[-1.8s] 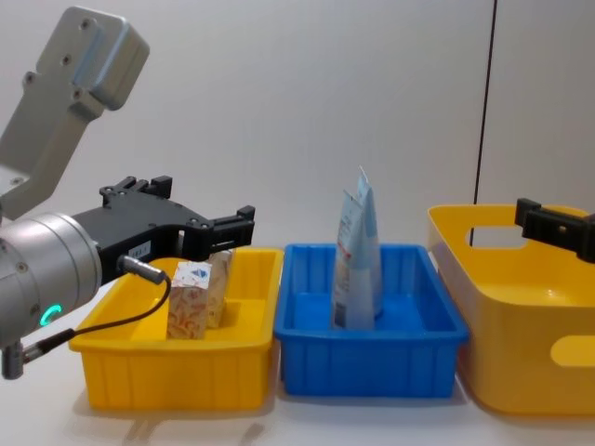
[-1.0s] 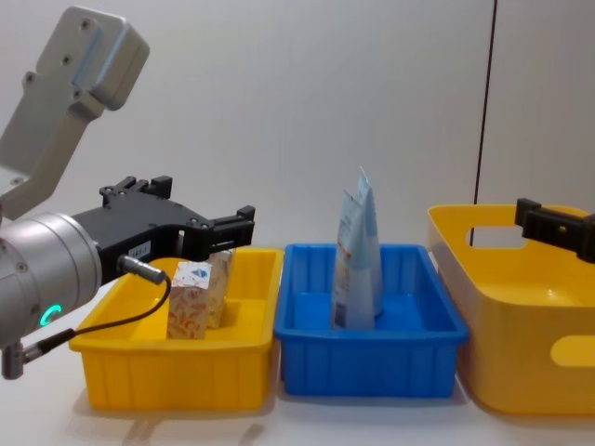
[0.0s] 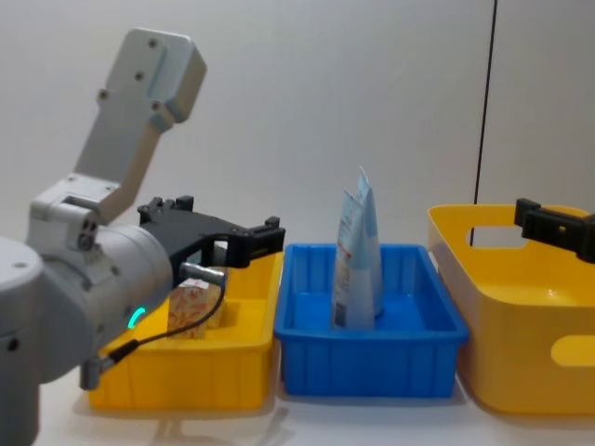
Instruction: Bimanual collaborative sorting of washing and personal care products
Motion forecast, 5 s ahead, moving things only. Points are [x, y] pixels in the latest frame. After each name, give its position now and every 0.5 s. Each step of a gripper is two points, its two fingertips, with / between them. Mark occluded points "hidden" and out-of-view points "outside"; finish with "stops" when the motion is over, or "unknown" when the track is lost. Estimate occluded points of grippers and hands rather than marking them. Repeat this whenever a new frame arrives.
red floral tissue pack: [189, 306] [189, 306] [189, 306] [189, 306] [189, 306] [189, 306] [189, 306] [189, 306] [185, 305] [181, 299] [182, 269]
left gripper: [186, 203]/[274, 226] [177, 231]/[267, 256] [166, 261]/[258, 286] [150, 286]/[240, 307] [138, 293]/[225, 311] [138, 291]/[221, 308] [140, 287]/[220, 303] [142, 283]/[219, 299] [153, 281]/[214, 294] [174, 271]/[207, 280] [182, 238]/[209, 247]

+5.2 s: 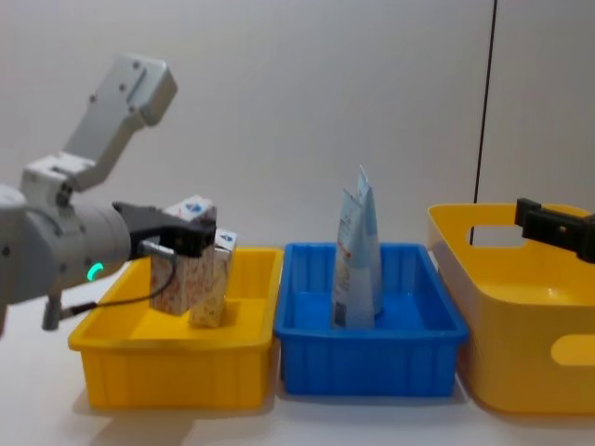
red floral tissue pack: [183, 256] [194, 207] [222, 184] [264, 175] [324, 183] [344, 201] [365, 220] [377, 231] stops
left gripper: [184, 222]/[211, 231] [201, 170]/[226, 179] [234, 145]/[258, 153] [283, 136]/[301, 143] [349, 138]/[363, 147] [370, 153]/[383, 164] [391, 168]/[403, 182] [404, 177]/[416, 193] stops
right gripper: [522, 212]/[593, 190] [522, 212]/[593, 190] [522, 212]/[593, 190] [522, 212]/[593, 190] [522, 212]/[593, 190] [521, 210]/[593, 189] [520, 209]/[593, 188] [515, 203]/[586, 181] [504, 189]/[562, 165] [493, 175]/[538, 149] [490, 196]/[516, 161]

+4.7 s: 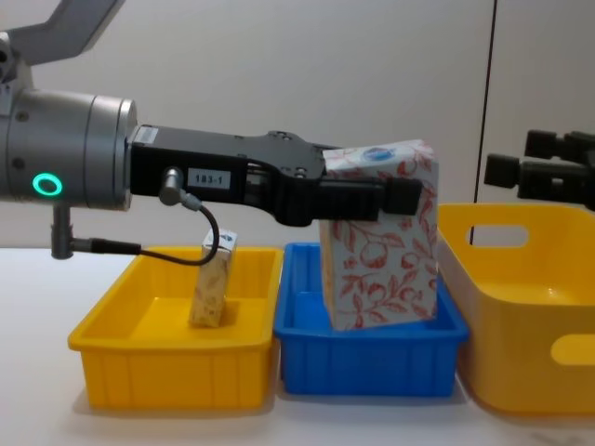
red floral tissue pack: [379, 235] [379, 235] [379, 235] [379, 235] [379, 235] [379, 235] [379, 235] [379, 235] [379, 235] [377, 225] [388, 214]
left gripper: [406, 180]/[418, 197] [406, 180]/[418, 197] [406, 180]/[418, 197] [406, 180]/[418, 197] [406, 180]/[418, 197] [406, 180]/[418, 197] [406, 180]/[418, 197] [406, 180]/[418, 197] [406, 180]/[418, 197] [404, 174]/[421, 194] [393, 167]/[427, 204]
right gripper: [488, 170]/[529, 143] [491, 213]/[508, 173] [492, 252]/[487, 199] [487, 261]/[475, 206] [482, 266]/[464, 210] [467, 277]/[448, 215] [434, 281]/[421, 222] [397, 284]/[390, 228] [360, 287]/[359, 234] [351, 271]/[353, 246] [362, 258]/[363, 238]

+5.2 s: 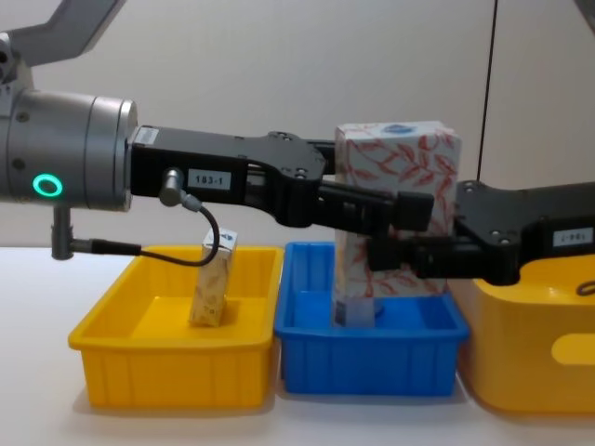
red floral tissue pack: [395, 210] [451, 205] [506, 200] [548, 190] [572, 174] [593, 158] [593, 155] [583, 151] [553, 148] [537, 172] [546, 264]
right gripper: [370, 254]/[371, 234] [424, 248]/[423, 229] [479, 242]/[475, 224] [522, 230]/[520, 214] [549, 210]/[556, 197] [576, 189]/[591, 179] [574, 179]/[593, 172] [557, 172]/[582, 166] [529, 169]/[556, 164] [510, 175]/[541, 170] [500, 184]/[549, 172]

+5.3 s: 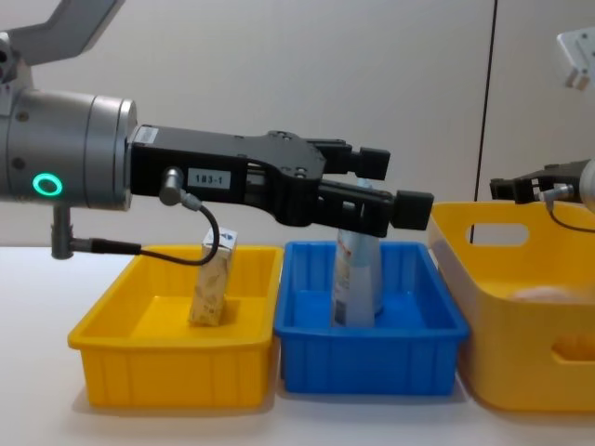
red floral tissue pack: [552, 319] [561, 329] stops
right gripper: [495, 189]/[553, 173] [476, 172]/[545, 156] [462, 143]/[532, 129] [460, 152]/[532, 138] [443, 173]/[516, 158] [418, 194]/[488, 177] [392, 213]/[458, 195] [360, 229]/[425, 209] [340, 241]/[400, 217] [328, 242]/[387, 221] [328, 239]/[381, 223]

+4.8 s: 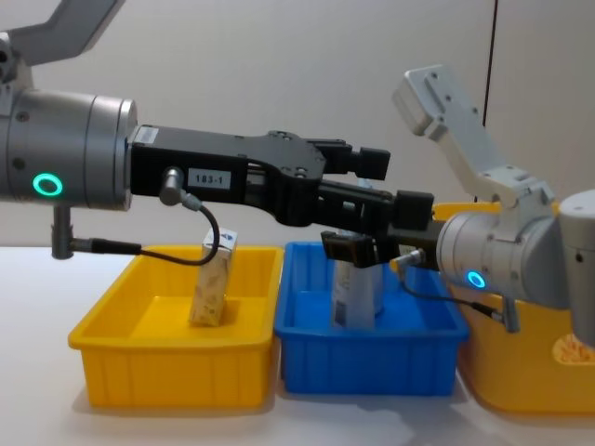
light blue cleanser tube: [353, 268] [351, 267] [347, 254] [348, 225] [393, 184] [448, 140] [494, 131] [529, 177] [542, 242] [573, 325] [589, 340]
right gripper: [325, 241]/[385, 222] [336, 236]/[372, 225] [347, 217]/[361, 213] [350, 176]/[363, 172] [396, 133]/[409, 129] [452, 88]/[466, 85] [499, 80]/[512, 77] [529, 126]/[542, 124] [516, 164]/[545, 155] [492, 172]/[551, 155] [465, 123]/[536, 111]

